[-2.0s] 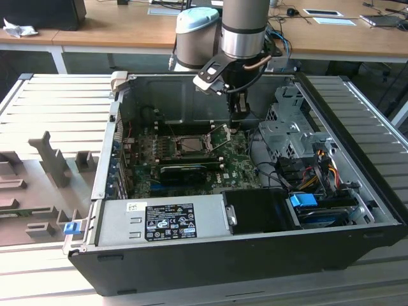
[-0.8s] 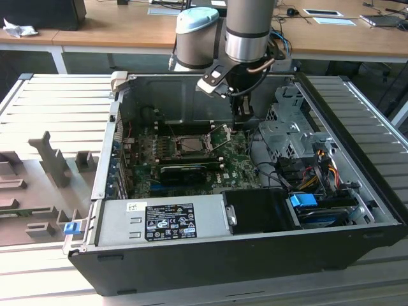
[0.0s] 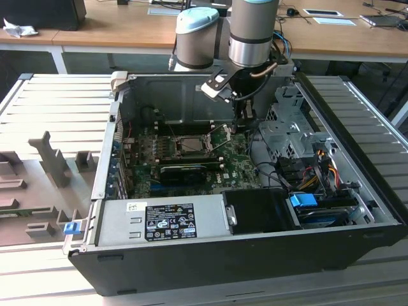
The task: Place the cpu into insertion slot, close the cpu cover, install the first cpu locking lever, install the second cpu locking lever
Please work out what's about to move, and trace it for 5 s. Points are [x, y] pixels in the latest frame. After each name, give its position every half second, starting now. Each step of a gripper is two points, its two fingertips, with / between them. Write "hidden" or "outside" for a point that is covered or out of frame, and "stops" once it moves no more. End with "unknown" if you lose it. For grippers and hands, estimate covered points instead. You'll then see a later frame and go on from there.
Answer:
gripper: [243, 136]/[243, 136] [241, 138]/[241, 138] [237, 138]/[237, 137] [235, 138]/[235, 138] [234, 138]/[234, 138] stops

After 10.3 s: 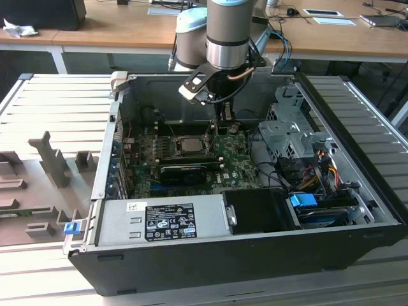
metal cpu socket cover: [211, 133] [211, 132] [211, 132] [210, 132] [209, 132] [207, 132] [205, 133] [200, 138] [195, 143] stops
gripper: [224, 138]/[224, 138] [224, 138]/[224, 138] [223, 139]/[223, 138] [222, 139]/[222, 138] [220, 139]/[220, 139] [218, 139]/[218, 139] [216, 139]/[216, 139] [215, 139]/[215, 139] stops

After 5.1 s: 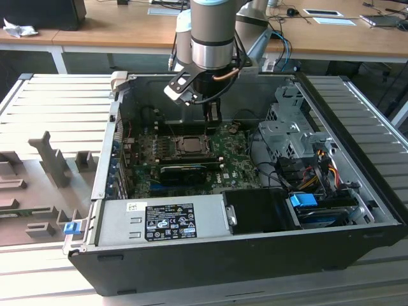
gripper: [213, 139]/[212, 139] [211, 140]/[211, 139] [206, 140]/[206, 140] [202, 140]/[202, 140] [199, 141]/[199, 140] [196, 141]/[195, 141] stops

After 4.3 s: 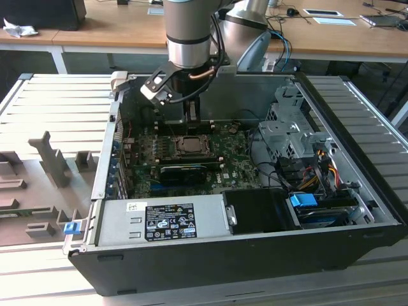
gripper: [194, 140]/[194, 140] [194, 139]/[194, 139] [195, 136]/[195, 136] [195, 131]/[195, 130] stops

